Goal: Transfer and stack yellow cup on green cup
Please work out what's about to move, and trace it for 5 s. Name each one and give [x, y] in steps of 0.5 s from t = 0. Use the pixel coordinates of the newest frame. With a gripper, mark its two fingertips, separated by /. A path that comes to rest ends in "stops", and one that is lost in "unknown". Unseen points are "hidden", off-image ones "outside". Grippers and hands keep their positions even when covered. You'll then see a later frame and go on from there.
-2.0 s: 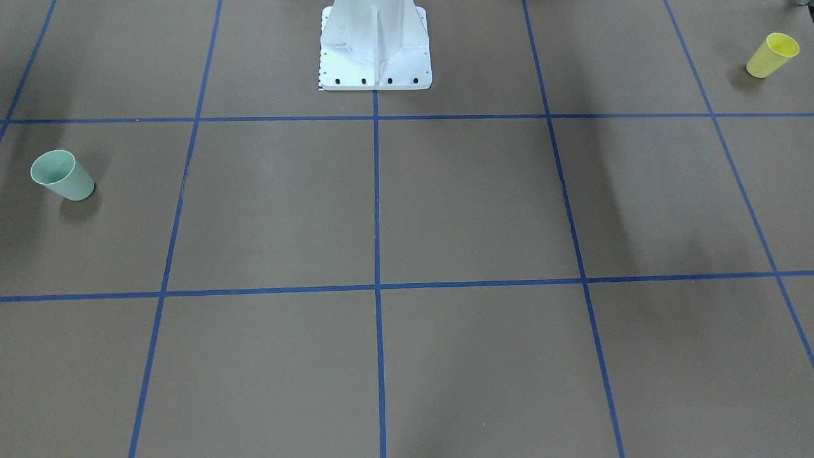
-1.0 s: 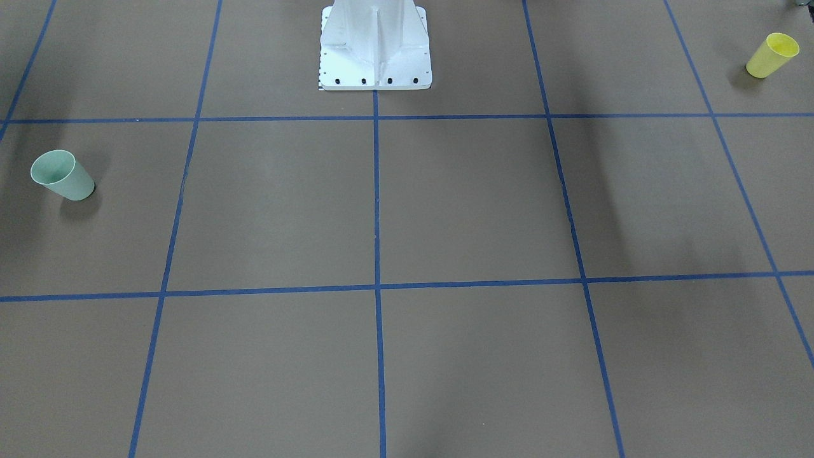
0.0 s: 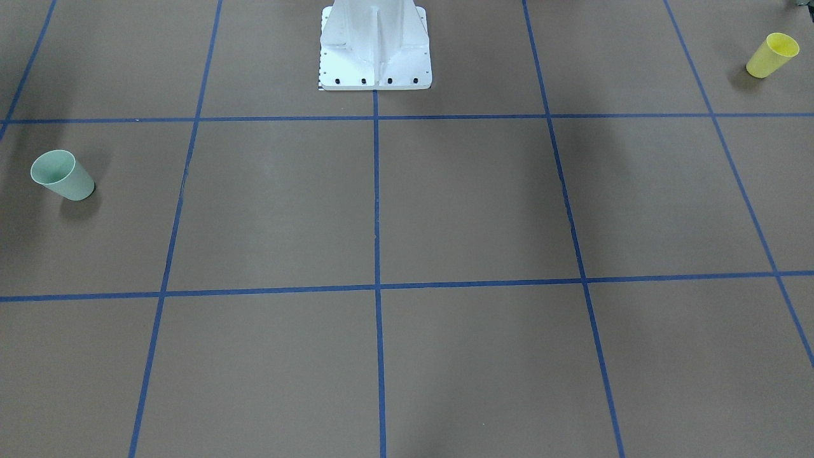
robot's left gripper: outside outside outside outside outside outside outside [800, 95]/[811, 137] [764, 73]/[789, 105] [745, 60]/[776, 82] [756, 44]/[789, 62]

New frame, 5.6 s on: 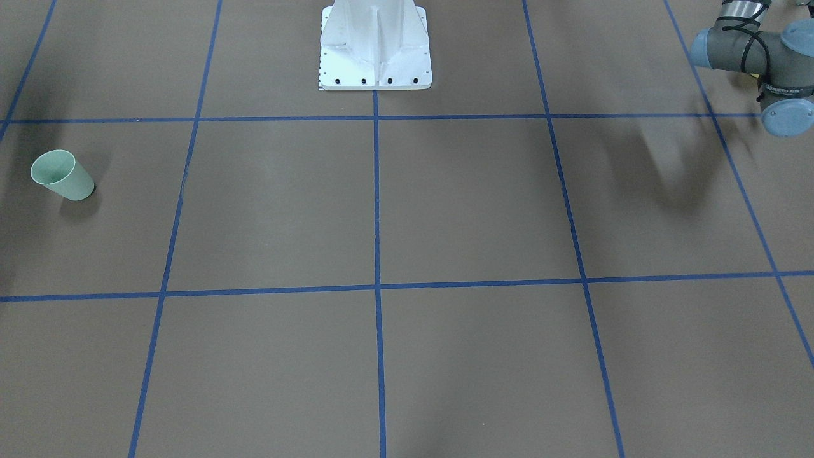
robot's left gripper: [757, 49]/[790, 67] [757, 54]/[791, 70] [749, 50]/[783, 63] [746, 48]/[779, 60] [746, 47]/[780, 58] [748, 47]/[776, 57] [752, 46]/[775, 56] [769, 40]/[790, 53] [808, 44]/outside outside outside

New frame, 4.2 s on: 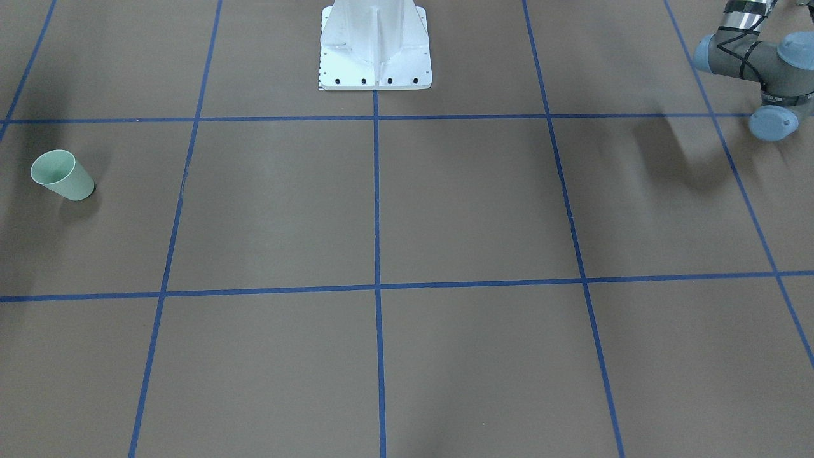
yellow cup: hidden hidden hidden hidden hidden hidden [792, 200] [727, 194] [648, 187] [589, 164] [533, 139]
robot's left gripper: outside outside outside outside outside outside [813, 204]/[775, 202] [734, 211]/[699, 196] [664, 205]/[633, 183] [591, 183]/[569, 155] [540, 158]/[523, 126]
robot's right gripper: outside outside outside outside outside outside outside outside outside outside [115, 168]/[72, 196]

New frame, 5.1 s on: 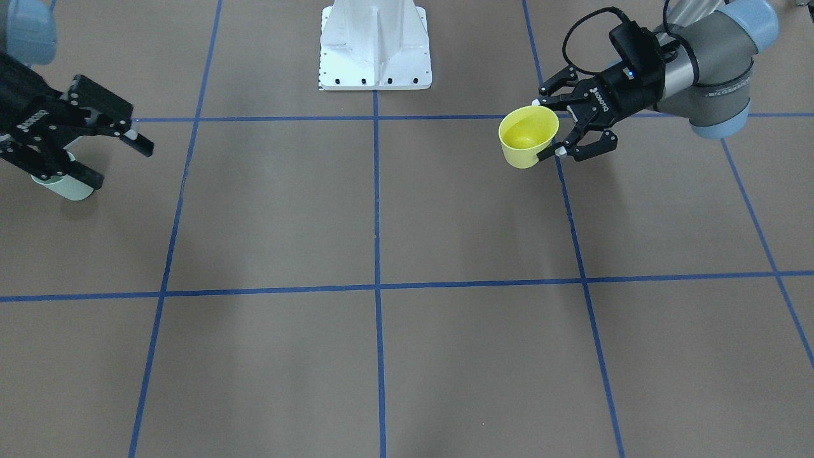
yellow cup: [527, 136] [508, 137] [490, 137] [471, 137] [460, 131] [451, 125] [449, 123] [447, 120] [446, 118] [434, 124] [393, 148]
robot's left gripper: [537, 158]/[520, 126] [531, 161]/[513, 130] [516, 162]/[500, 132] [484, 157]/[469, 131] [466, 149]/[453, 123] [457, 140]/[444, 114] [455, 138]/[442, 111] [455, 138]/[442, 111] [454, 138]/[442, 111] [454, 136]/[441, 106] [461, 142]/[444, 104]
robot's right gripper: [133, 165]/[90, 193] [295, 141]/[248, 165] [394, 98]/[340, 120] [439, 82]/[382, 102] [453, 94]/[397, 111] [456, 100]/[401, 117] [452, 111]/[399, 125] [449, 117]/[400, 130] [437, 123]/[422, 127] [431, 125]/[428, 125] [406, 137]/[403, 138]

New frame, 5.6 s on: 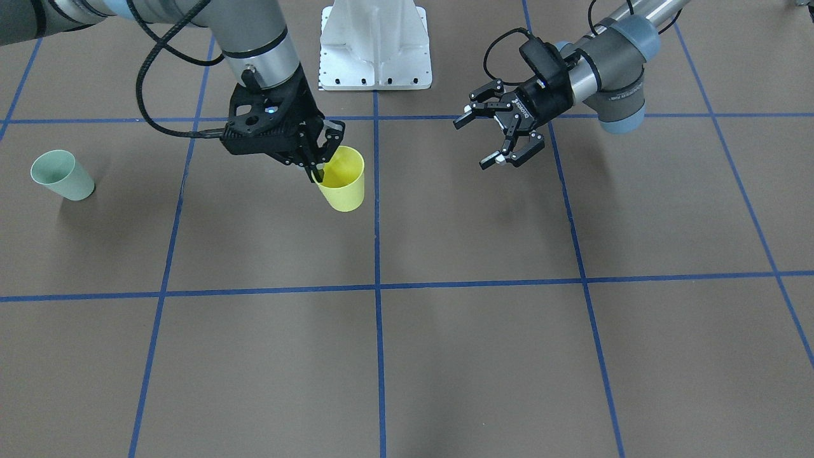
yellow cup: [341, 178] [279, 190] [217, 201] [163, 205] [117, 197] [70, 180] [23, 164] [6, 153] [14, 146] [23, 139] [29, 141]
robot's left gripper: [478, 165]/[454, 129] [519, 206]/[488, 172] [609, 236]/[568, 210] [711, 228]/[660, 211] [804, 215]/[746, 202] outside outside outside stops
robot's right gripper: [327, 182]/[325, 182] [244, 209]/[242, 209] [180, 215]/[178, 215] [136, 214]/[134, 214] [81, 203]/[78, 204] [7, 187]/[4, 187] outside outside outside [15, 140]/[14, 140] [19, 143]/[17, 143]

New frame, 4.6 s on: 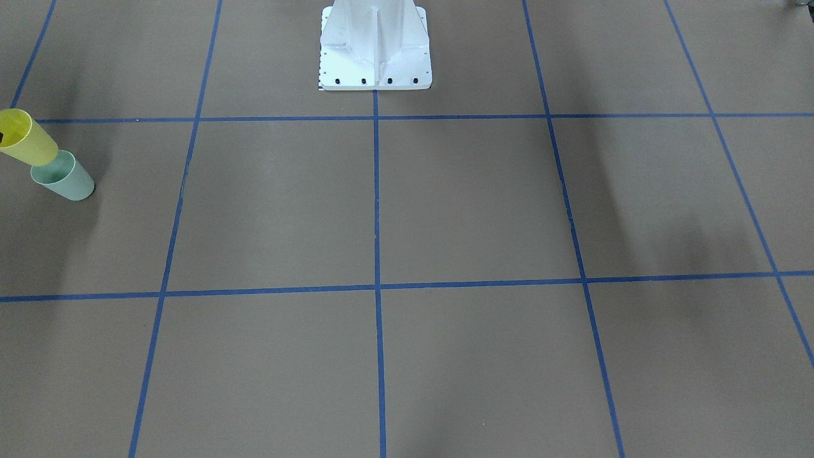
yellow cup: [25, 137] [30, 143] [34, 147] [36, 150] [39, 153] [44, 158] [49, 164] [55, 169] stops
robot's right gripper: [16, 140]/[14, 141] [20, 144]/[19, 145] [25, 151]/[23, 152] [24, 155]/[22, 156] [31, 157]/[29, 158] [36, 158]/[28, 160] [44, 153]/[7, 160] outside outside stops

